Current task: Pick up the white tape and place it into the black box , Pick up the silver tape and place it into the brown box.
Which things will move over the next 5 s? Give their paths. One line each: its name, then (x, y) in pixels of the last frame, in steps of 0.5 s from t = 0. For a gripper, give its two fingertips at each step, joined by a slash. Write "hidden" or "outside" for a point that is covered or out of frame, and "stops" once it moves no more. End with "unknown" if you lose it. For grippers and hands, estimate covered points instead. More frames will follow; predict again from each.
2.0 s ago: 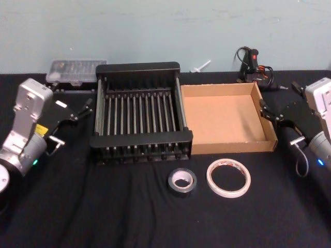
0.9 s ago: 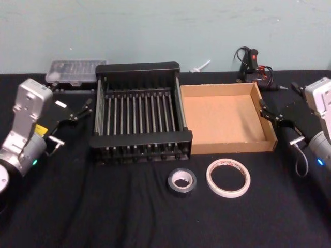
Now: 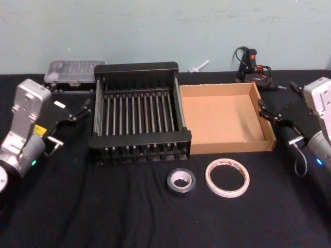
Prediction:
robot's right gripper: (263, 100)/(293, 85) (262, 101)/(292, 87) (260, 105)/(290, 90) (245, 123)/(275, 107) (235, 152)/(263, 137) (232, 171)/(258, 156) (231, 175)/(257, 160) (230, 175)/(256, 161) stops

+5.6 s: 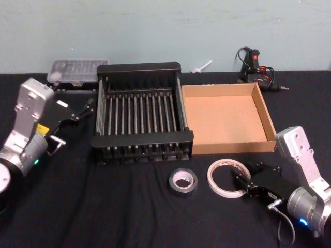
white tape roll: (229, 178) (229, 181) (230, 177) (235, 155) (241, 125) (225, 98) (194, 82) (174, 82) (163, 91) (155, 100) (157, 113)
robot's right gripper: (235, 171)/(247, 164) (241, 169)/(244, 167) (242, 166)/(245, 164) (249, 144)/(252, 142) (259, 111)/(262, 109) (245, 81)/(248, 79) (206, 66)/(209, 64) (168, 68)/(170, 66) (164, 77)/(166, 75) (162, 77)/(167, 73) (156, 81)/(171, 68)

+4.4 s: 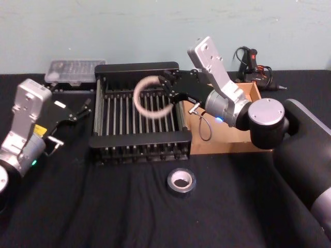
white tape roll: (154, 97) (156, 110) (157, 113) stops
robot's right gripper: (163, 77)/(167, 74) (157, 80)/(171, 69) (153, 84)/(175, 65) (153, 85)/(175, 66) (167, 80)/(190, 62) (197, 96)/(221, 78) (209, 129)/(233, 112) (200, 158)/(223, 140) (185, 176)/(207, 157) (183, 176)/(205, 156) (181, 174)/(203, 155)

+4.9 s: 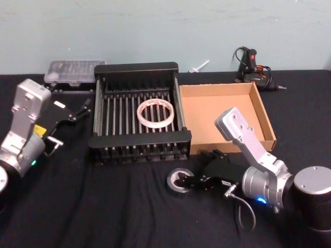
silver tape roll: (182, 182) (182, 182) (182, 182) (182, 181) (184, 178) (185, 177) (190, 173) (211, 152) (231, 132) (235, 110) (228, 103)
robot's right gripper: (182, 174)/(203, 155) (180, 175)/(201, 156) (180, 176)/(201, 157) (182, 174)/(199, 158) (187, 169)/(194, 163) (189, 168)/(193, 164) (195, 162)/(199, 158) (226, 149)/(230, 146) (239, 125)/(244, 122) (242, 99)/(247, 97) (232, 96)/(237, 95)

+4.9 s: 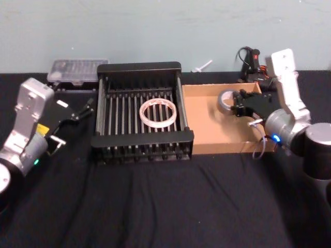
silver tape roll: (229, 102) (222, 106) (221, 111) stops
robot's right gripper: (235, 94)/(240, 93) (228, 99)/(232, 97) (226, 99)/(234, 97) (219, 101)/(240, 95) (219, 98)/(245, 90) (229, 97)/(257, 88) (232, 100)/(261, 90) stops

